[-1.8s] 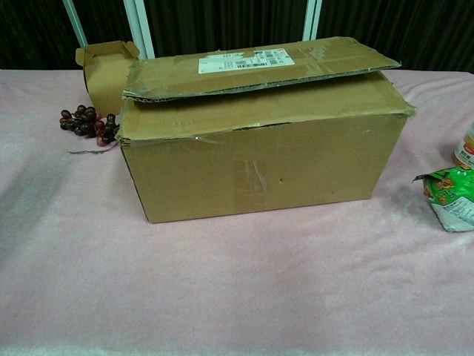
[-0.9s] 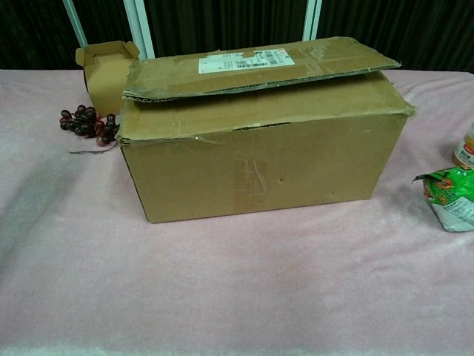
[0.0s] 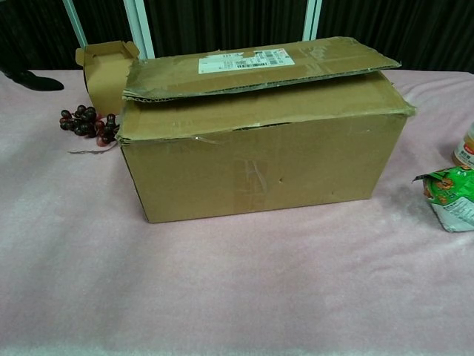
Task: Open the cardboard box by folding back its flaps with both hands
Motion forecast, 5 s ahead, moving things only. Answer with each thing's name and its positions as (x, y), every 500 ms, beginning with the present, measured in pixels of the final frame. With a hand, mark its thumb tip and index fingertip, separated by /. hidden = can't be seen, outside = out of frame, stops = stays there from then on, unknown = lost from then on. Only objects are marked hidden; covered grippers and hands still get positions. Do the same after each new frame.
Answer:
large cardboard box: (262, 130) (262, 130) (262, 130) (261, 119) (259, 113) (261, 125) (262, 130) stops
left robot hand: (63, 87)/(96, 0) (118, 111)/(161, 18) (147, 112)/(188, 24) (159, 40)/(200, 0) outside outside outside outside outside outside outside

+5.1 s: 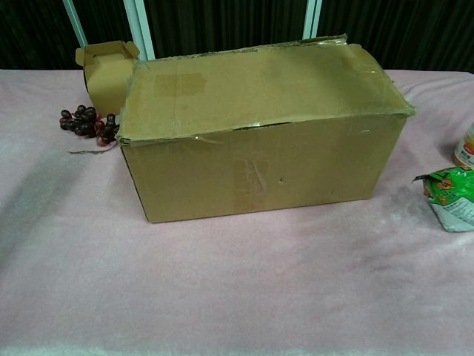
large cardboard box: (262, 130) (262, 130) (262, 130) (262, 130) (262, 130) (263, 124) (263, 113) (262, 108) (261, 105) stops
right robot hand: outside (335, 22)/(313, 33) (337, 40)/(313, 46) (338, 47)/(312, 52) (336, 49)/(311, 53) (340, 41)/(321, 38) (345, 19)/(330, 13) (359, 3)/(345, 1) outside outside outside

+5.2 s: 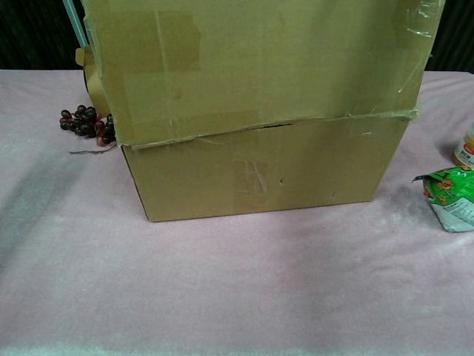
large cardboard box: (263, 103) (264, 102) (266, 101) (269, 115) (271, 151) (271, 158) stops
left robot hand: outside outside outside outside outside outside outside outside (177, 10)/(192, 18) (239, 43)/(255, 63) (271, 65)/(283, 92)

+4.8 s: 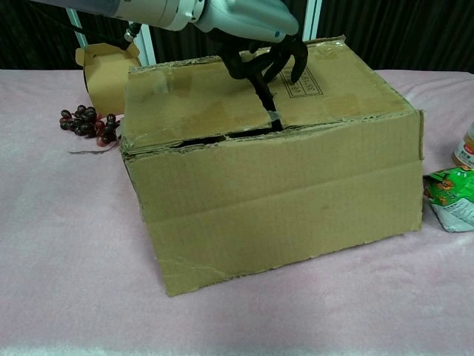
large cardboard box: (271, 158) (271, 158) (269, 157) (265, 152) (265, 154) (258, 153) (261, 159) stops
left robot hand: (270, 59)/(293, 81) (273, 76)/(267, 108) (265, 44)/(262, 71) (224, 0)/(221, 13) outside outside outside outside outside outside outside
right robot hand: outside outside outside outside outside outside outside outside outside (441, 0)/(415, 0) (310, 38)/(289, 63)

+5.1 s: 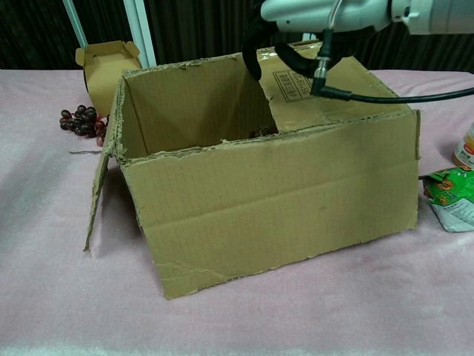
large cardboard box: (261, 159) (261, 159) (261, 159) (262, 159) (262, 158) (263, 153) (265, 142) (267, 141) (269, 141) stops
right robot hand: (278, 47)/(258, 79) (249, 81)/(250, 111) (255, 88)/(272, 109) (273, 70)/(284, 88) (300, 37)/(304, 56) (331, 9)/(325, 27) outside outside outside outside outside

